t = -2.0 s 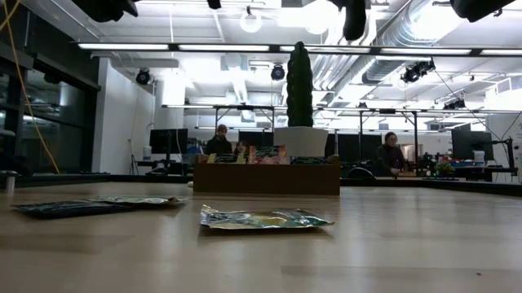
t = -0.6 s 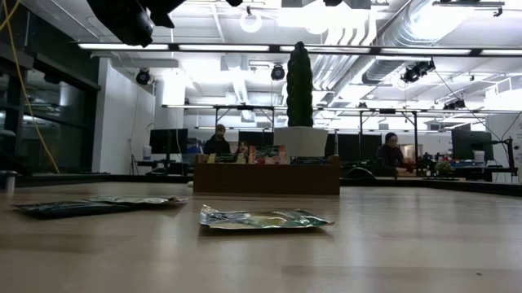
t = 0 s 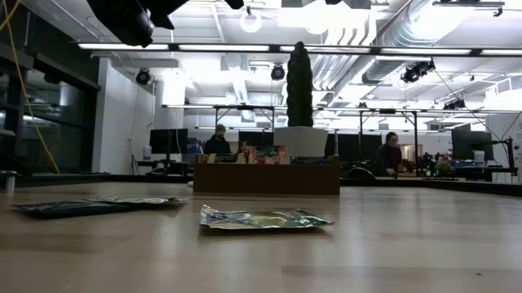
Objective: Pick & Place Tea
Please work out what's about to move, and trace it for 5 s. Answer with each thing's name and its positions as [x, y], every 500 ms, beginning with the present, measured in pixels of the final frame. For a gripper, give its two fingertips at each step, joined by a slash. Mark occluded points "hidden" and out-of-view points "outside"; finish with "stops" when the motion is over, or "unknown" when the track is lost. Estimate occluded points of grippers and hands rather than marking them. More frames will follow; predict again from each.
dark tea packet: hidden hidden hidden [312, 66] [313, 117] [311, 138] [311, 148] [310, 165] [310, 170] stops
robot's left gripper: outside outside outside outside outside outside outside outside [192, 4]/outside [165, 41]/[154, 25] [164, 92]/[161, 76]
robot's right gripper: outside outside outside [332, 63]/[332, 63] [326, 115]/[326, 115] [323, 130]/[323, 130] [321, 140]/[321, 140] [323, 138]/[322, 142] [320, 108]/[320, 114] [284, 56]/[286, 65] [316, 92]/[316, 93]

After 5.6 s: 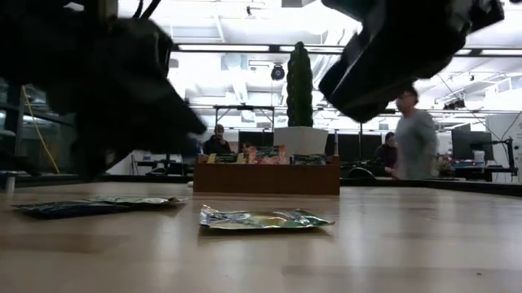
green and yellow tea packet: [263, 219] [263, 219] [263, 219] [256, 219] [240, 220] [235, 219] [234, 217] [236, 215] [242, 214] [248, 202] [235, 132]
green and yellow tea packet: [136, 200] [136, 200] [136, 200] [133, 200] [132, 200] [132, 200] [132, 200] [132, 200] [147, 200] [161, 199] [163, 199]
dark tea packet: [72, 208] [72, 208] [72, 208] [69, 208] [58, 208] [64, 208] [65, 209] [67, 209] [87, 205] [103, 204] [106, 203]
robot's left gripper: [201, 150]/[206, 131] [169, 171]/[168, 157] [173, 174]/[177, 157] [154, 193]/[164, 172] [146, 208]/[162, 187] [165, 227]/[184, 209] [178, 240]/[198, 223] [181, 241]/[200, 225] [196, 232]/[198, 230] [204, 215]/[204, 215] [209, 84]/[209, 84]
robot's right gripper: [340, 99]/[340, 99] [312, 188]/[312, 188] [284, 187]/[284, 187] [293, 219]/[293, 219] [284, 231]/[284, 231] [274, 225]/[274, 225] [263, 217]/[263, 217] [244, 188]/[244, 188] [256, 204]/[256, 204] [268, 111]/[268, 111] [314, 3]/[314, 3]

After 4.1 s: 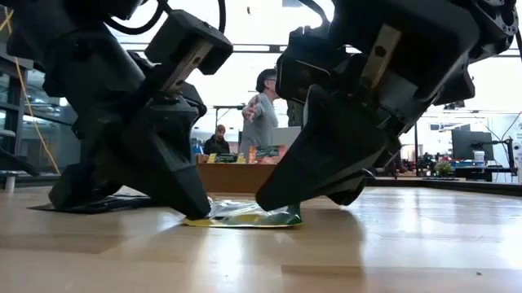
green and yellow tea packet: [243, 214] [249, 199] [224, 120] [207, 107] [204, 109] [207, 114] [219, 133] [221, 141] [222, 148] [224, 164] [226, 169]
green and yellow tea packet: [151, 199] [163, 199] stops
dark tea packet: [92, 204] [106, 203] stops
robot's left gripper: [199, 231]/[201, 230] [211, 197]/[211, 197] [192, 85]/[192, 85] [192, 95]/[192, 95] [191, 92]/[191, 92] [193, 98]/[193, 98] [211, 120]/[211, 120] [213, 122]/[213, 122] [211, 132]/[211, 132] [214, 136]/[213, 135] [213, 125]/[207, 123]
robot's right gripper: [259, 205]/[259, 205] [277, 78]/[277, 78] outside [333, 10]/[333, 10] [333, 2]/[333, 2] [326, 2]/[326, 2] [328, 5]/[328, 5] stops

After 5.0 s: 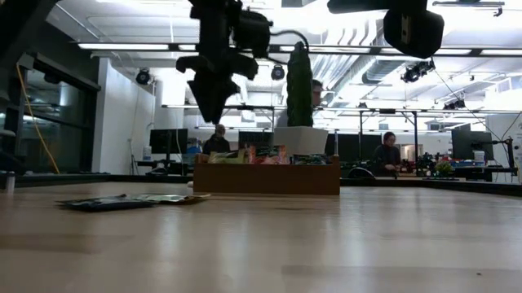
green and yellow tea packet: [163, 199] [163, 199] [163, 199] [163, 199] [166, 198] [174, 198] [181, 198] [166, 195] [164, 196] [172, 180] [182, 159]
dark tea packet: [106, 203] [106, 203] [106, 203] [106, 203] [109, 203] [116, 203] [123, 203] [127, 204] [122, 204] [107, 203] [90, 203]
robot's left gripper: [213, 125]/[207, 123] [193, 80]/[192, 79] [141, 127]/[141, 127] [140, 150]/[140, 150] [143, 179]/[143, 179] [147, 204]/[147, 204] [149, 212]/[149, 212] [145, 213]/[145, 213] [140, 214]/[140, 214] [107, 178]/[107, 178] [122, 109]/[122, 109]
robot's right gripper: [330, 9]/[330, 9] [330, 10]/[330, 10] [289, 59]/[289, 59] [230, 136]/[230, 136] [223, 165]/[223, 165] [217, 175]/[221, 177] [214, 183]/[236, 195] [175, 197]/[196, 212] [191, 210]/[192, 211] [194, 214]/[194, 214] [202, 172]/[202, 172]

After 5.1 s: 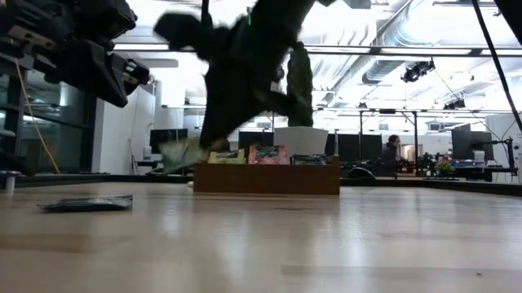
green and yellow tea packet: [184, 155] [209, 103] [219, 70] [212, 66] [210, 65] [209, 66] [207, 68] [207, 75] [224, 94] [209, 106] [221, 138]
robot's left gripper: [124, 104]/[123, 104] [166, 42]/[165, 41] [195, 51]/[185, 25] [217, 59]/[211, 29] [218, 49]/[214, 29] [217, 45]/[215, 35] [216, 42]/[216, 42] [212, 54]/[212, 54] [228, 73]/[228, 73] [206, 87]/[206, 87] [221, 117]/[221, 117]
robot's right gripper: [204, 150]/[204, 150] [235, 74]/[235, 74] [239, 68]/[239, 68] [230, 64]/[230, 64] [226, 62]/[226, 62] [226, 62]/[226, 62] [225, 62]/[225, 62] [243, 54]/[245, 55] [309, 65]/[316, 67] [321, 62]/[332, 66] [305, 58]/[318, 63]

